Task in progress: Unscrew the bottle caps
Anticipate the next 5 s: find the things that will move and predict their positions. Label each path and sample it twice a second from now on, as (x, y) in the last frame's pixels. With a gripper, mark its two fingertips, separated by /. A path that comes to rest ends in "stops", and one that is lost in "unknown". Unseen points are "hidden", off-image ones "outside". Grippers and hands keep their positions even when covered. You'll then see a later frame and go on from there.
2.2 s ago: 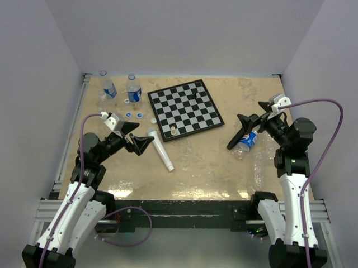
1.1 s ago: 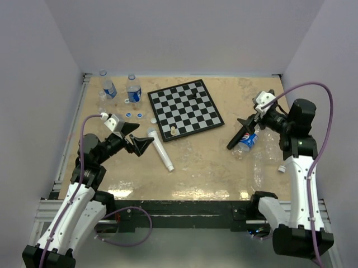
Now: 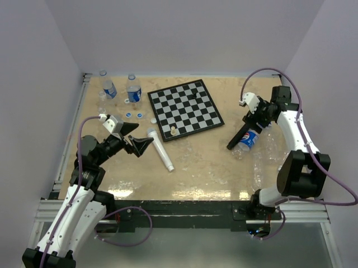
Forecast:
clear unlabeled plastic bottle: (271, 144) (271, 144) (272, 144) (272, 139) (257, 134) (221, 137) (217, 146) (217, 146) (217, 145) (215, 142) (214, 141)
blue bottle cap: (269, 125) hidden hidden hidden hidden (198, 132) (191, 146) (191, 146) (190, 144) (188, 140) (187, 139)
robot's left gripper: (138, 124)/(153, 137) (138, 124)/(152, 138) (138, 124)/(152, 138) (138, 124)/(152, 138) (142, 126)/(154, 140) (168, 140)/(174, 153) (186, 141)/(191, 152) (190, 145)/(192, 149) (189, 145)/(191, 148) (185, 141)/(188, 143) (186, 140)/(189, 137)
robot's right gripper: (251, 128)/(259, 115) (262, 129)/(279, 122) (260, 141)/(275, 136) (260, 140)/(270, 136) (258, 119)/(268, 113) (208, 148)/(207, 135) (203, 156)/(200, 144) (203, 156)/(200, 144) (202, 157)/(200, 138) (201, 147)/(201, 139) (202, 145)/(203, 136)

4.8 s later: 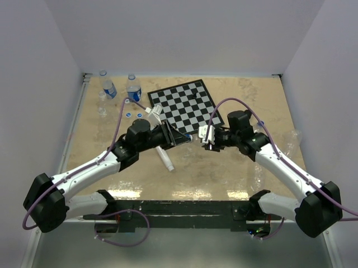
clear unlabeled plastic bottle: (215, 141) (214, 142) (213, 147) stops
blue bottle cap: (187, 138) (187, 141) (186, 149) stops
robot's left gripper: (186, 139)/(189, 138) (179, 141)/(189, 136) (168, 140)/(175, 161) (179, 139)/(182, 158) (185, 146)/(186, 160) (185, 147)/(186, 157) (186, 147)/(188, 154) (184, 152)/(188, 152) (178, 148)/(189, 151) (179, 139)/(182, 163) (185, 141)/(186, 158)
robot's right gripper: (202, 145)/(202, 136) (201, 146)/(201, 137) (201, 153)/(200, 144) (201, 155)/(199, 146) stops

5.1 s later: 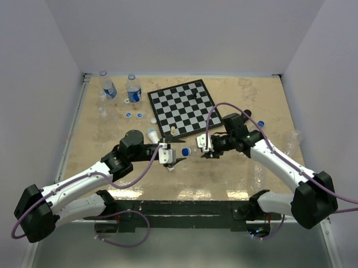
robot's left gripper: (185, 142)/(186, 157) (187, 147)/(187, 157) (186, 148)/(187, 153) (185, 149)/(188, 148) (185, 146)/(191, 149) (175, 134)/(183, 155) (184, 144)/(185, 161) (187, 149)/(187, 161) (187, 153)/(188, 157) (183, 149)/(186, 149) (179, 145)/(187, 145)

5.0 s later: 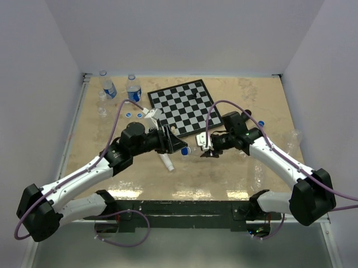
clear unlabeled plastic bottle: (211, 147) (211, 148) (211, 148) (211, 148) (211, 147) (211, 146) (211, 146) (211, 146) (222, 121) (227, 97) (233, 92)
blue bottle cap: (185, 151) (185, 152) (184, 152) (184, 152) (185, 149) (186, 148) (184, 144) (180, 137) (177, 138) (179, 142) (193, 135)
robot's left gripper: (177, 143)/(187, 144) (178, 145)/(180, 166) (184, 145)/(184, 159) (185, 149)/(185, 156) (182, 146)/(185, 151) (182, 148)/(186, 147) (181, 144)/(185, 143) (177, 138)/(181, 139) (176, 136)/(179, 141) (178, 140)/(181, 145) (189, 132)/(192, 135)
robot's right gripper: (200, 155)/(198, 146) (200, 156)/(199, 148) (200, 157)/(198, 148) (200, 157)/(198, 149) (200, 155)/(198, 147) (201, 154)/(199, 145) (201, 155)/(200, 146) (201, 155)/(199, 146) (212, 125)/(215, 117) (216, 98)/(221, 92) (222, 91)/(229, 86)

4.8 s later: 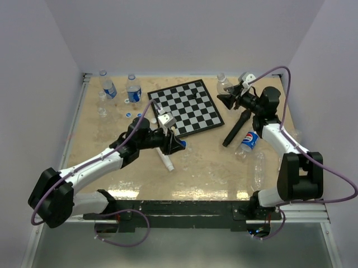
clear unlabeled plastic bottle: (228, 94) (246, 87) (258, 83) (258, 83) (257, 84) (251, 92) (248, 94) (247, 96) (235, 99) (225, 103) (227, 104)
blue bottle cap: (183, 144) (214, 115) hidden hidden (226, 117) (227, 119) hidden hidden hidden (228, 119) (228, 119)
robot's left gripper: (182, 142)/(185, 146) (211, 115)/(215, 117) (225, 109)/(229, 109) (225, 107)/(230, 107) (221, 108)/(230, 109) (211, 103)/(224, 109) (229, 105)/(239, 115) (238, 109)/(248, 116) (225, 114)/(228, 117) (215, 116)/(217, 119) (216, 117)/(218, 120)
robot's right gripper: (218, 95)/(224, 89) (238, 83)/(246, 79) (250, 80)/(258, 77) (250, 80)/(258, 77) (249, 81)/(256, 79) (243, 87)/(249, 85) (240, 91)/(245, 90) (237, 92)/(241, 91) (231, 97)/(241, 89) (226, 104)/(234, 95) (224, 102)/(226, 99)

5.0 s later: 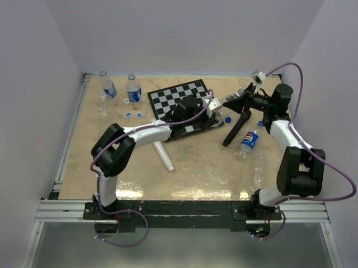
clear unlabeled plastic bottle: (227, 104) (231, 95) (232, 90) (232, 95) (232, 101) (231, 103) stops
robot's left gripper: (216, 117)/(218, 121) (191, 95)/(204, 108) (156, 119)/(171, 133) (154, 123)/(170, 137) stops
robot's right gripper: (224, 103)/(226, 99) (229, 92)/(233, 88) (230, 80)/(237, 77) (231, 89)/(237, 86) (228, 94)/(238, 89) (227, 98)/(241, 91) (227, 97)/(241, 88) (227, 97)/(242, 87) (226, 98)/(240, 87) (227, 101)/(237, 93) (231, 100)/(237, 96)

